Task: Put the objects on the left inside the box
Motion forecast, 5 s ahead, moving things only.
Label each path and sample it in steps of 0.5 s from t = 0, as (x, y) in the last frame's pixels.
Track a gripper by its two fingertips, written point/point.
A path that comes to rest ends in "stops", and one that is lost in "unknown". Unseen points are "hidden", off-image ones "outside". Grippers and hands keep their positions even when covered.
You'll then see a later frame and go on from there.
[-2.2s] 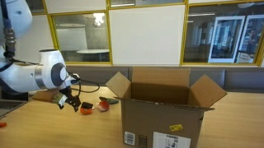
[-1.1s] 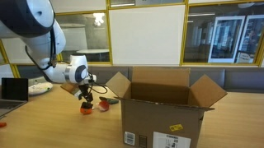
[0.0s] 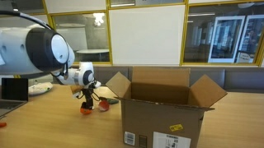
orange plush toy with dark top: (86, 109) (86, 109) (86, 109) (86, 105) (87, 89) (91, 71) (102, 52) (119, 51) (136, 49) (147, 59) (147, 81)
gripper: (91, 110)/(88, 103) (89, 112)/(88, 105) (88, 112)/(87, 108) (88, 109)/(87, 105) (89, 93)/(88, 89) (94, 74)/(91, 71) (107, 52)/(102, 50) (131, 28)/(125, 27) (149, 35)/(141, 33) (155, 62)/(147, 58) (154, 85)/(147, 80)

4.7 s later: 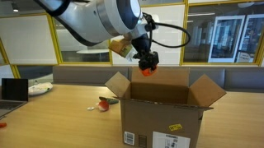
orange plush toy with dark top: (148, 67) (147, 86) hidden hidden hidden hidden hidden hidden hidden hidden hidden
gripper: (155, 70)/(147, 66) (154, 91)/(147, 86) (160, 95)/(149, 87) (158, 89)/(146, 81) (137, 73)/(125, 68) (109, 75)/(96, 71) (95, 88)/(82, 85) (96, 105)/(83, 102) (98, 109)/(86, 107) (99, 109)/(87, 107) (99, 100)/(88, 100)

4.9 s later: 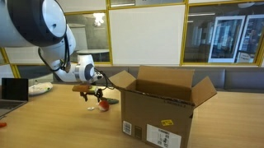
red plush radish with green leaves: (106, 104) (106, 104) (107, 103) (108, 103) (107, 92) (106, 77) (112, 61) (130, 42) (145, 45) (148, 65) (146, 84)
gripper: (99, 102)/(87, 101) (103, 101)/(92, 102) (111, 105)/(100, 106) (110, 105)/(104, 105) (107, 99)/(104, 99) (105, 80)/(102, 80) (109, 59)/(106, 60) (128, 37)/(125, 38) (147, 41)/(144, 42) (149, 64)/(145, 64) (146, 86)/(143, 85)

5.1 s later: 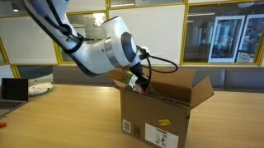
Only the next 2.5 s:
gripper: (146, 90)/(142, 89) (150, 95)/(140, 91) (152, 86)/(139, 82) (148, 68)/(133, 67) (135, 61)/(116, 61) (122, 88)/(91, 84)

